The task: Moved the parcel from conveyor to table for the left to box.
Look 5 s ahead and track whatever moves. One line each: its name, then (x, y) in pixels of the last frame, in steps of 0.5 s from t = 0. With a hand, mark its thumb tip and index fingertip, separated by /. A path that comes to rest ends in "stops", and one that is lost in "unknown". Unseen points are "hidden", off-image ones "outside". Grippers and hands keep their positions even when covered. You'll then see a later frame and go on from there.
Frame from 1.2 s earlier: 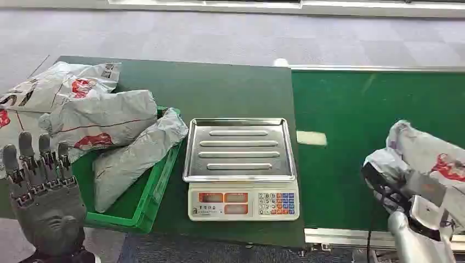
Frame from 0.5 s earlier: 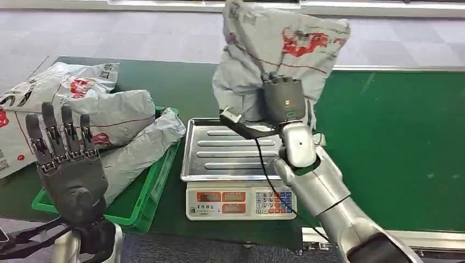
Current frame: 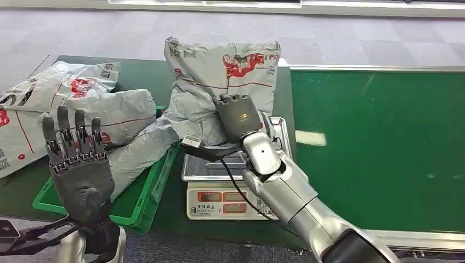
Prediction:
grey plastic parcel with red print: (222, 92) (189, 109) (167, 118) (173, 118) (179, 122) (185, 126) stops
left robot hand: (92, 192)/(47, 118) (91, 193)/(48, 122) (88, 196)/(41, 126) (86, 194)/(36, 126) (84, 194)/(29, 126) (83, 195)/(22, 125) (82, 195)/(18, 125) (124, 165)/(66, 99) (184, 144)/(175, 97) (206, 145)/(225, 109) (206, 146)/(223, 114)
right robot hand: (209, 120)/(219, 98) (181, 135)/(186, 114) (167, 139)/(170, 114) (191, 106)/(202, 58) (262, 71)/(302, 34) (334, 36)/(402, 10) (364, 23)/(445, 0) (368, 32)/(451, 0) (353, 29)/(430, 0) (340, 23)/(411, 0) (337, 23)/(407, 0)

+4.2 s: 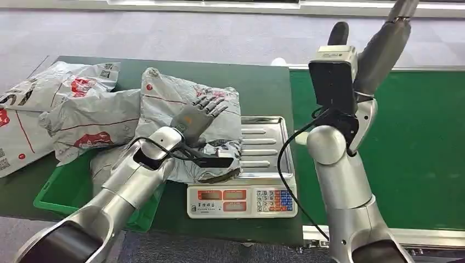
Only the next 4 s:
grey plastic parcel with red print: (187, 128) (187, 128) (187, 128) (187, 128) (186, 129) (182, 131) (167, 121) (136, 94) (105, 66)
left robot hand: (206, 144)/(226, 107) (206, 145)/(224, 111) (206, 147)/(222, 115) (206, 148)/(222, 117) (206, 150)/(217, 127) (203, 152)/(210, 135) (191, 137)/(195, 119) (166, 103)/(161, 79) (140, 69)/(128, 40)
right robot hand: (341, 23)/(414, 0) (338, 23)/(410, 0) (335, 23)/(405, 0) (333, 23)/(401, 0) (329, 22)/(398, 0) (326, 20)/(395, 0) (329, 27)/(398, 0) (336, 43)/(408, 0) (344, 58)/(418, 0)

